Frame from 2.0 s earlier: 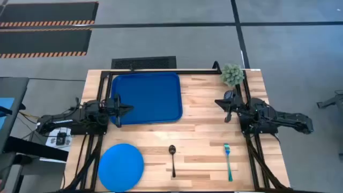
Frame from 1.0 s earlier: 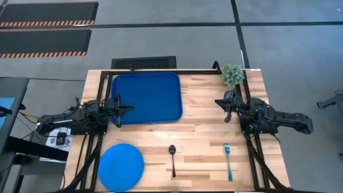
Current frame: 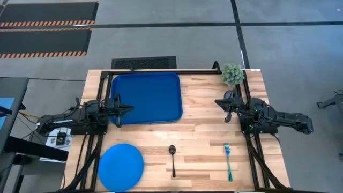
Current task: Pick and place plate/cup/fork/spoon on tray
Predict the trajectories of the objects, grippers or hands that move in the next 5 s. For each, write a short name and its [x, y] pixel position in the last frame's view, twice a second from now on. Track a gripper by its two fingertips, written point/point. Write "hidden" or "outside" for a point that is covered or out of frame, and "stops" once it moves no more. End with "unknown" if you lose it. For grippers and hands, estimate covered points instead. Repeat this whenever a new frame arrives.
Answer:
blue rectangular tray: [146, 98] [146, 98] [146, 98] [146, 98] [146, 98] [146, 98] [149, 101] [155, 107] [163, 112] [170, 114] [171, 115]
robot's left gripper: [134, 108]/[134, 108] [134, 109]/[134, 109] [144, 112]/[144, 112] [155, 118]/[155, 121] [158, 118]/[158, 123] [156, 119]/[156, 122] [157, 121]/[157, 122] [166, 130]/[166, 130] [173, 136]/[173, 137] [180, 140]/[180, 140] [181, 141]/[181, 142]

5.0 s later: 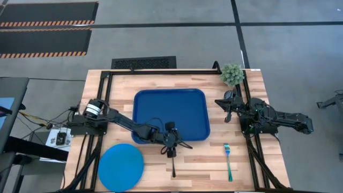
robot's left gripper: [181, 141]/[181, 142] [183, 145]/[183, 146] [184, 142]/[184, 143] [183, 144]/[183, 145] [183, 144]/[183, 145] [183, 143]/[184, 145] [183, 144]/[184, 147] [185, 138]/[185, 140] [176, 132]/[176, 132] [170, 127]/[170, 127] [165, 125]/[165, 125]

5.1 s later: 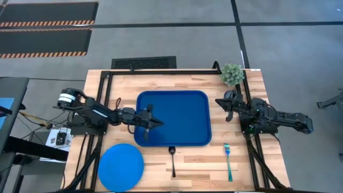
translucent blue cup: [229, 100] [229, 100] [229, 100] [229, 100] [229, 100] [228, 99] [216, 97] [204, 95] [198, 95] stops
robot's right gripper: [215, 101]/[216, 99] [220, 95]/[220, 95] [223, 97]/[224, 97] [224, 101]/[228, 97] [224, 101]/[227, 98] [226, 99]/[227, 99] [204, 102]/[204, 101] [198, 102]/[198, 101] [195, 101]/[196, 100] [195, 101]/[196, 99] [192, 98]/[194, 93]

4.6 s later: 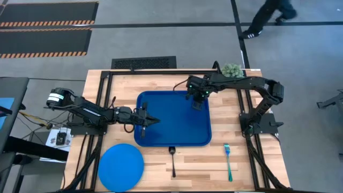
iridescent teal fork: [228, 161] [228, 161] [228, 161] [228, 161] [228, 161] [229, 161] [229, 161] [226, 156] [214, 146] [190, 130] [166, 114]
robot's left gripper: [160, 121]/[160, 121] [160, 121]/[160, 121] [160, 121]/[160, 121] [160, 121]/[160, 121] [160, 121]/[160, 121] [160, 121]/[160, 121] [160, 121]/[160, 121] [160, 121]/[160, 121] [160, 123]/[160, 123] [160, 122]/[160, 124] [145, 113]/[146, 116]
robot's right gripper: [195, 101]/[196, 98] [194, 97]/[195, 93] [203, 114]/[204, 113] [218, 146]/[219, 145] [227, 150]/[234, 148] [224, 149]/[232, 148] [226, 149]/[228, 148] [223, 147]/[226, 145] [210, 131]/[212, 129] [185, 120]/[186, 117] [166, 108]/[165, 105]

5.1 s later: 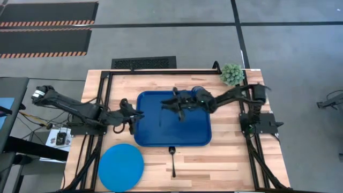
iridescent teal fork: [161, 111] [147, 101] [146, 100] [146, 101] [146, 102] [146, 102] [145, 102] [142, 104] [140, 105] [140, 110] [143, 111]
robot's left gripper: [143, 113]/[144, 116] [141, 110]/[142, 113] [140, 105]/[144, 112] [141, 103]/[145, 109] [145, 104]/[147, 107] [147, 105]/[147, 105] [147, 104]/[147, 104] [142, 104]/[142, 104] [141, 105]/[141, 105] [145, 109]/[145, 109] [151, 109]/[151, 109]
robot's right gripper: [162, 105]/[161, 102] [149, 97]/[148, 94] [149, 96]/[147, 93] [149, 96]/[147, 94] [149, 98]/[147, 95] [149, 97]/[148, 95] [148, 99]/[145, 93] [145, 98]/[144, 93] [149, 97]/[149, 89] [179, 104]/[179, 103] [191, 106]/[192, 106]

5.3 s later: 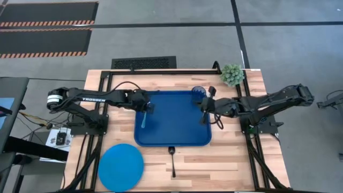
robot's left gripper: [147, 108]/[147, 108] [143, 113]/[143, 113] [144, 114]/[144, 114] [142, 115]/[143, 115] [143, 115]/[144, 115] [143, 115]/[144, 115] [142, 114]/[144, 114] [149, 106]/[150, 107] [150, 109]/[150, 109] [147, 105]/[147, 105] [147, 105]/[147, 105]

